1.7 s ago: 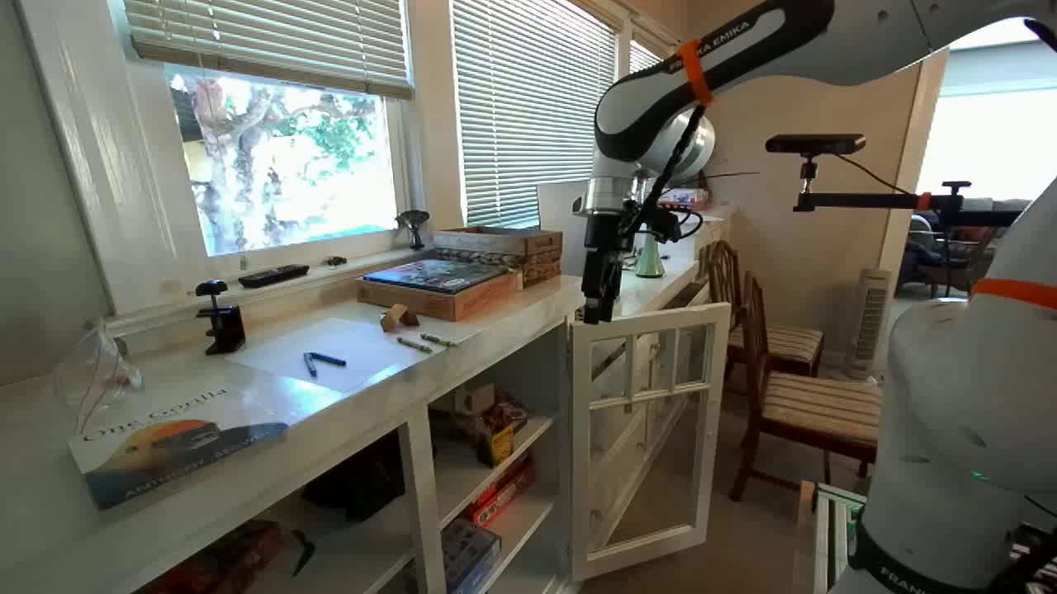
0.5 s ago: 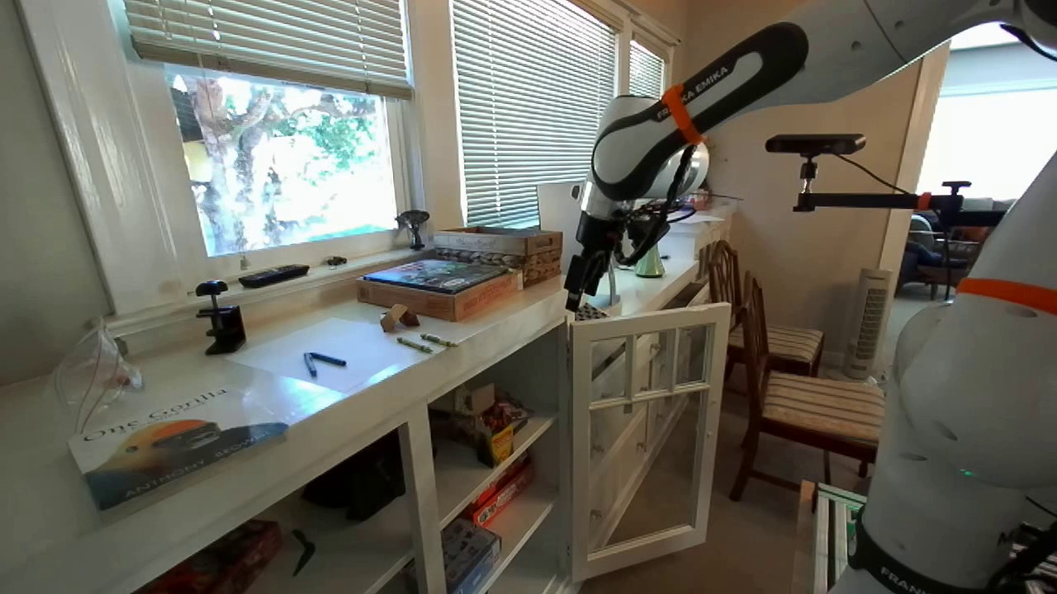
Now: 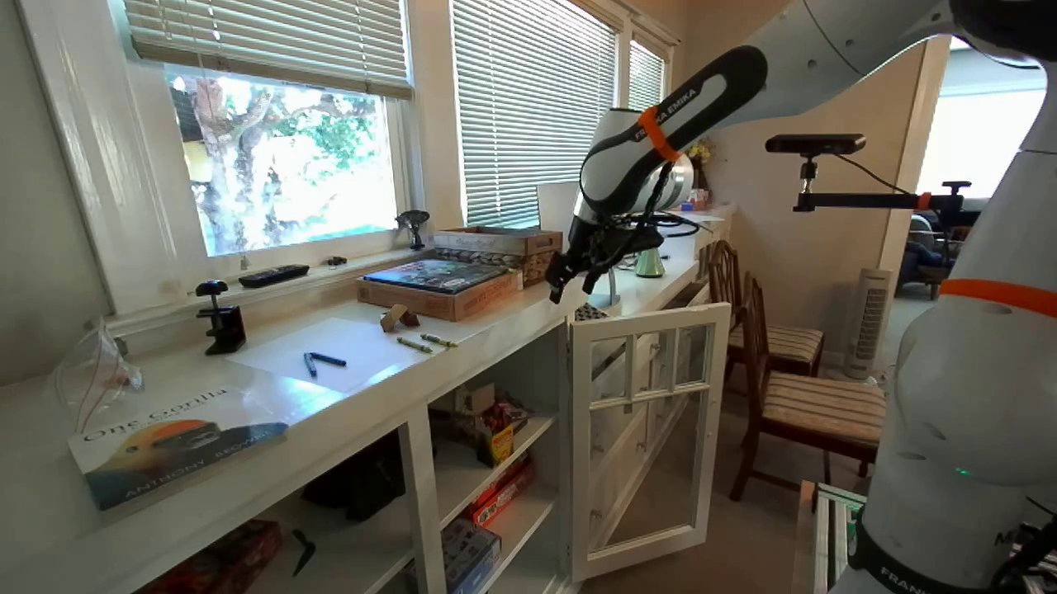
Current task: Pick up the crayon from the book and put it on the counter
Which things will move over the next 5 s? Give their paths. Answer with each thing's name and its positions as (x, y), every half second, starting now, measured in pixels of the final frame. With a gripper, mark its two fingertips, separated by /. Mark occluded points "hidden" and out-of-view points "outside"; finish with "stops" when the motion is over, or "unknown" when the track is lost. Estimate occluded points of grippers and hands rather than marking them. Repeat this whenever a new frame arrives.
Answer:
gripper: (585, 293)/(556, 303) (575, 281)/(542, 287) (571, 270)/(538, 275) (564, 265)/(533, 272) (564, 265)/(535, 271) (565, 261)/(537, 266) (545, 266)/(519, 270) (533, 274)/(513, 278) (519, 278)/(514, 280) (517, 277)/(514, 278) (503, 272)/(500, 273)

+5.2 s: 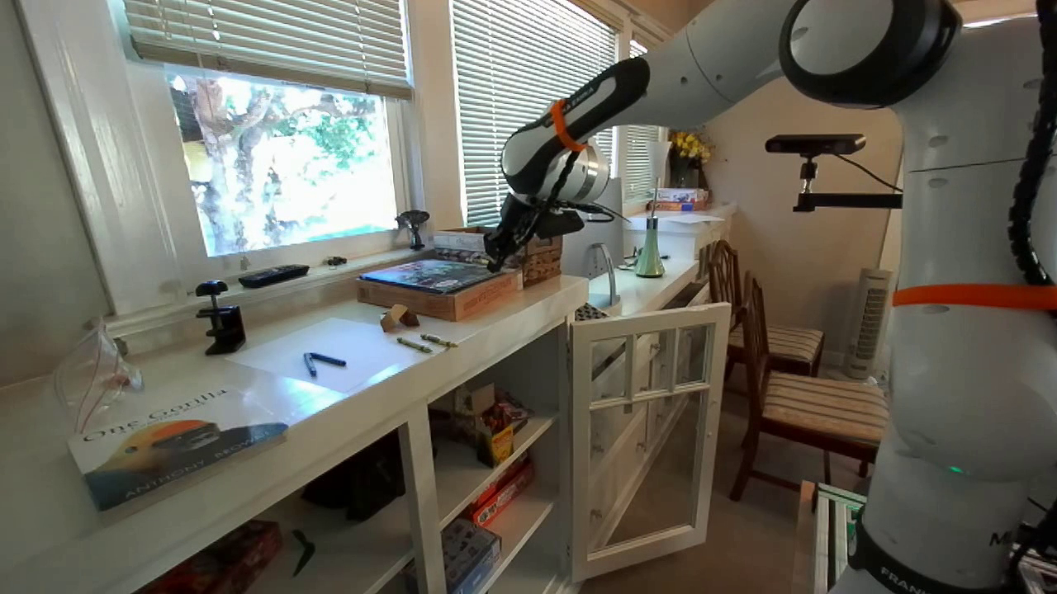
green crayon: (481, 262) (445, 273) (421, 287) (421, 312) (424, 321) (428, 329) (431, 337) (429, 340) stops
gripper: (494, 271)/(491, 272) (461, 280)/(458, 281) (436, 296)/(433, 297) (438, 322)/(435, 323) (448, 335)/(445, 336) (452, 342)/(449, 343) (451, 344)/(448, 345) (450, 342)/(441, 346) (457, 334)/(431, 343) (454, 317)/(425, 326) (465, 299)/(440, 308)

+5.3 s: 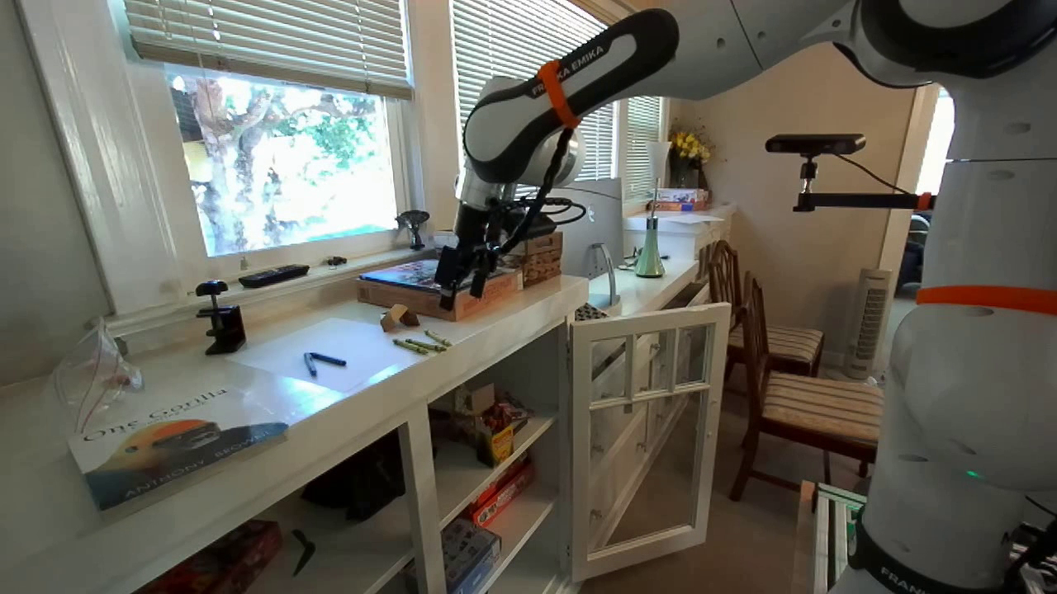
green crayon: (426, 345) (426, 345) (426, 345) (426, 345) (426, 345) (426, 345) (425, 344) (421, 342) (420, 339) (415, 322) (415, 324)
yellow-green crayon: (438, 338) (438, 338) (438, 338) (438, 338) (437, 338) (434, 339) (430, 339) (424, 335) (423, 332) (416, 317) (416, 320)
gripper: (474, 298)/(448, 310) (469, 312)/(435, 323) (458, 321)/(422, 333) (448, 326)/(412, 337) (440, 330)/(405, 341) (438, 334)/(404, 346) (430, 338)/(408, 345) (422, 341)/(414, 344) (421, 339)/(413, 342) (412, 323)/(404, 325) (413, 326)/(405, 329)

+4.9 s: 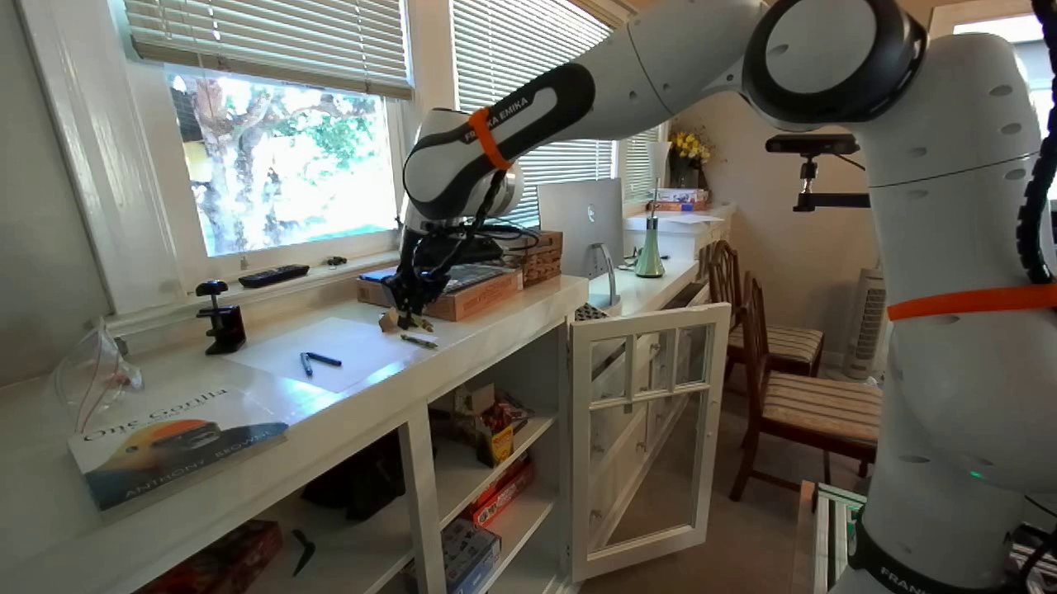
green crayon: (415, 323) (416, 332) (418, 340) (422, 342) (423, 342) (423, 342) (421, 334) (409, 305) (389, 283) (372, 288) (372, 295)
yellow-green crayon: (418, 342) (418, 342) (418, 342) (419, 344) (421, 344) (421, 343) (420, 335) (408, 305) (388, 284) (370, 289) (370, 297)
yellow-green crayon: (416, 318) (419, 327) (421, 335) (425, 339) (424, 330) (423, 323) (421, 316) (410, 289) (391, 269) (375, 275) (376, 283)
gripper: (413, 325)/(404, 328) (417, 334)/(409, 337) (418, 338)/(410, 342) (423, 336)/(405, 343) (419, 338)/(412, 341) (418, 339)/(413, 341) (417, 335)/(411, 337) (407, 304)/(401, 306) (377, 276)/(372, 277) (357, 278)/(352, 279) (357, 294)/(351, 296)

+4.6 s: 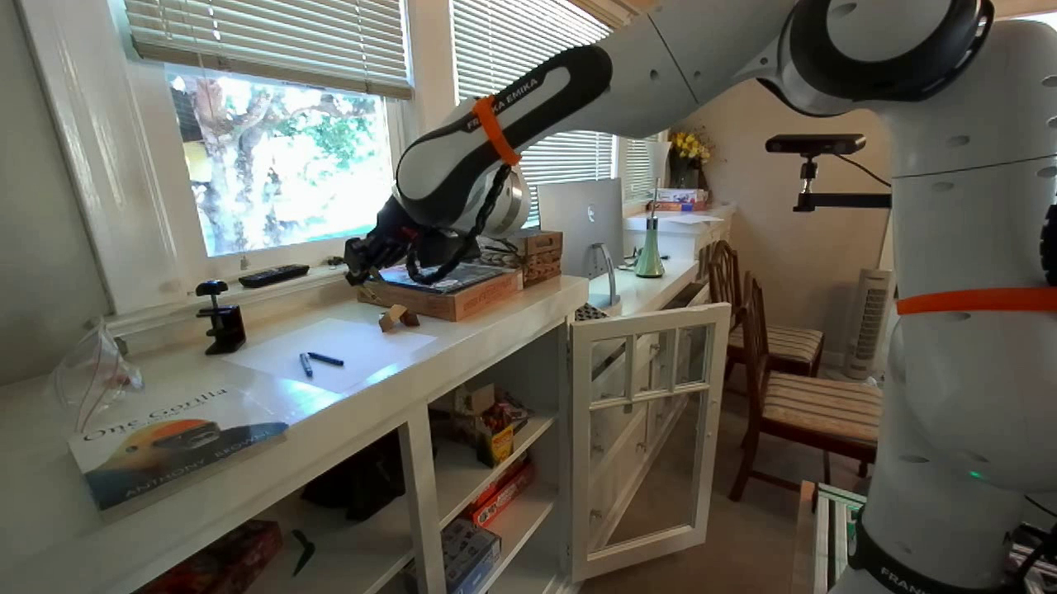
green crayon: (368, 289) (373, 297) (380, 304) (402, 311) (426, 313) (430, 319) (425, 327) (415, 333) (405, 337) stops
yellow-green crayon: (367, 290) (371, 298) (378, 306) (400, 312) (424, 315) (428, 320) (423, 328) (414, 334) (404, 338) (399, 343) (396, 343)
yellow-green crayon: (372, 276) (377, 284) (384, 293) (405, 299) (428, 299) (431, 302) (424, 309) (414, 316) (404, 323) (402, 333) (405, 335)
gripper: (356, 281)/(350, 282) (358, 297)/(353, 298) (366, 296)/(361, 297) (386, 301)/(381, 302) (422, 308)/(417, 310) (421, 314)/(417, 316) (415, 327)/(410, 329) (405, 332)/(401, 335) (396, 333)/(392, 335) (399, 328)/(383, 337) (407, 312)/(375, 329)

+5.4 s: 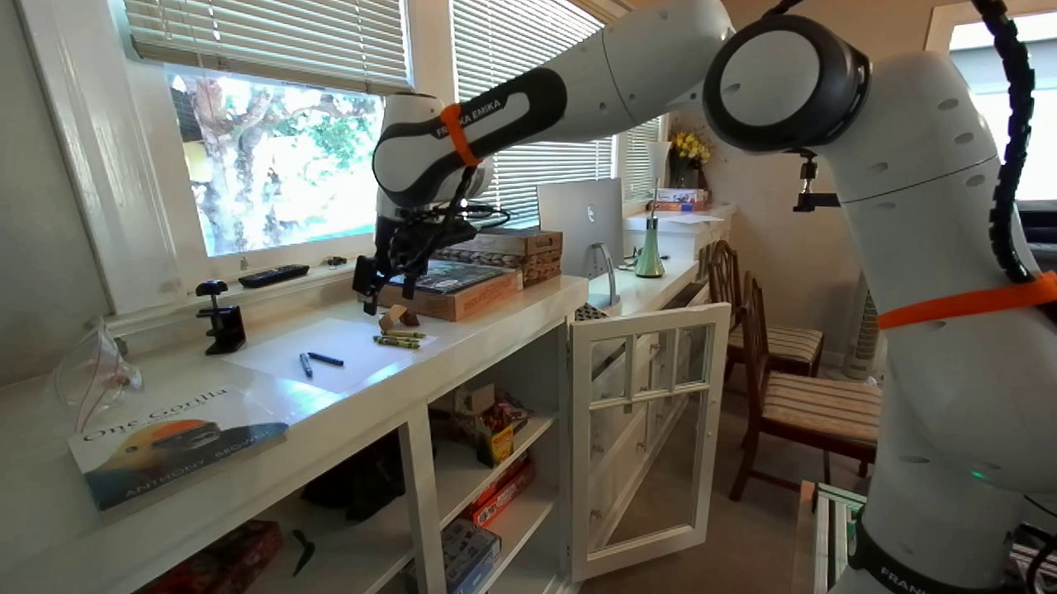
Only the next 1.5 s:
gripper: (407, 299)/(373, 314) (414, 279)/(379, 292) (417, 265)/(381, 277) (422, 264)/(386, 277)

